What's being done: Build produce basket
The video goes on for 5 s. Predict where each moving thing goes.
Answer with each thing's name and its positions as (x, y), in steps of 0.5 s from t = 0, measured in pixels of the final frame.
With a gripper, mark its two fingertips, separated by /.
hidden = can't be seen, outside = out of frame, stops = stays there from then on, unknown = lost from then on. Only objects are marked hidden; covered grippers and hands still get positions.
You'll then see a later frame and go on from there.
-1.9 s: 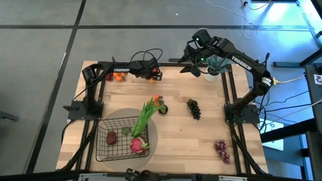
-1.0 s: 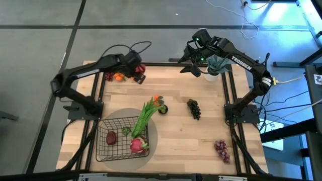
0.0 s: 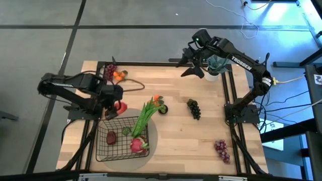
red-orange mango: (117, 108) (116, 120) (116, 133) (119, 135) (121, 136) (122, 135) (122, 135) (123, 136) (124, 138) stops
robot's left gripper: (113, 107)/(115, 114) (110, 120)/(110, 127) (116, 129)/(118, 136) (117, 133)/(120, 140) (120, 132)/(124, 139) (121, 131)/(125, 138) (122, 131)/(125, 138) (122, 131)/(126, 138) (120, 130)/(126, 139) (115, 127)/(123, 136) (117, 112)/(126, 118)
robot's right gripper: (181, 76)/(176, 67) (180, 81)/(175, 72) (180, 87)/(173, 78) stops

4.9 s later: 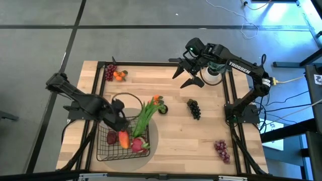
black grape bunch: (194, 109) (194, 109) (194, 109) (194, 109) (194, 109) (194, 109) (195, 109) (189, 105) (178, 86) (165, 79) (153, 75)
robot's left gripper: (117, 116)/(125, 123) (116, 102)/(126, 106) (117, 97)/(127, 101) (118, 95)/(127, 99) (121, 91)/(129, 96) (122, 90)/(130, 97) (122, 90)/(130, 97) (122, 91)/(129, 98) (121, 89)/(129, 96) (125, 86)/(132, 94) (135, 82)/(140, 92)
robot's right gripper: (180, 88)/(173, 79) (180, 88)/(173, 79) (179, 88)/(173, 80) (185, 90)/(189, 82) (192, 105)/(200, 99) (191, 109)/(200, 105) (189, 109)/(196, 106) (187, 105)/(188, 104) (177, 84)/(178, 83) (159, 68)/(159, 68) (147, 65)/(147, 64)

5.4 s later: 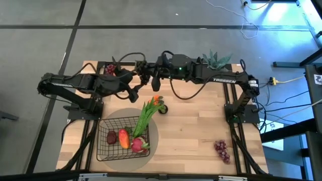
black grape bunch: (143, 72) (142, 72) (142, 70) (142, 70) (139, 74) (136, 77) (129, 97) (124, 120) (126, 128) (125, 130) (124, 131)
robot's left gripper: (138, 73)/(144, 83) (140, 69)/(146, 79) (141, 69)/(143, 73) (142, 71)/(142, 71) (142, 74)/(142, 74) (136, 75)/(136, 75) (128, 97)/(128, 97) (119, 123)/(119, 123) (126, 130)/(126, 130) (127, 127)/(127, 128) (126, 126)/(127, 129)
robot's right gripper: (142, 69)/(142, 69) (140, 71)/(141, 70) (141, 71)/(141, 70) (140, 71)/(141, 69) (140, 73)/(141, 68) (142, 78)/(142, 72) (148, 71)/(149, 65) stops

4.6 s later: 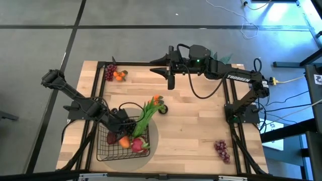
red-orange mango: (123, 139) (122, 140) (122, 142) (123, 145) stops
robot's left gripper: (127, 127)/(127, 128) (126, 126)/(127, 129) (124, 125)/(125, 128) (119, 109)/(121, 112) (111, 91)/(115, 92) (105, 85)/(109, 85) (107, 77)/(110, 77) (109, 73)/(113, 73) (108, 80)/(112, 80) (107, 78)/(110, 78) (107, 77)/(110, 77)
robot's right gripper: (150, 69)/(150, 63) (150, 69)/(150, 63) (150, 70)/(150, 64) (151, 72)/(151, 66) (161, 73)/(162, 67) (178, 78)/(180, 73) (190, 84)/(192, 79) (190, 83)/(191, 79) (188, 83)/(190, 78) stops

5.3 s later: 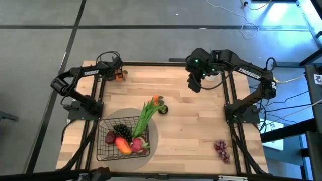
red grape bunch: hidden (112, 73) (112, 75) (109, 77) (113, 98) (116, 119) (118, 132) (124, 135) (127, 130) (128, 126) (128, 124)
robot's left gripper: (107, 77)/(110, 77) (110, 79)/(110, 79) (108, 77)/(108, 77) (106, 76)/(106, 76) (110, 95)/(110, 95) (111, 116)/(111, 116) (115, 131)/(115, 131) (122, 134)/(122, 134) (127, 123)/(127, 123) (128, 117)/(128, 117) (129, 113)/(130, 116)
robot's right gripper: (187, 82)/(189, 77) (187, 82)/(189, 77) (187, 82)/(188, 77) (186, 81)/(188, 77) (186, 81)/(187, 76) (185, 88)/(185, 83) (184, 93)/(183, 88) stops

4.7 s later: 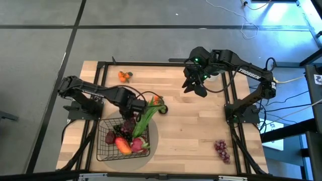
robot's left gripper: (129, 115)/(129, 116) (126, 112)/(127, 115) (121, 104)/(123, 107) (122, 91)/(123, 94) (119, 90)/(120, 93) stops
robot's right gripper: (184, 93)/(183, 88) (184, 93)/(183, 88) (188, 95)/(186, 90) (204, 106)/(203, 101) (183, 109)/(184, 104) (169, 106)/(170, 101) (164, 110)/(164, 105) (162, 111)/(162, 106) (161, 109)/(161, 109) (162, 109)/(162, 109) (165, 107)/(165, 107)

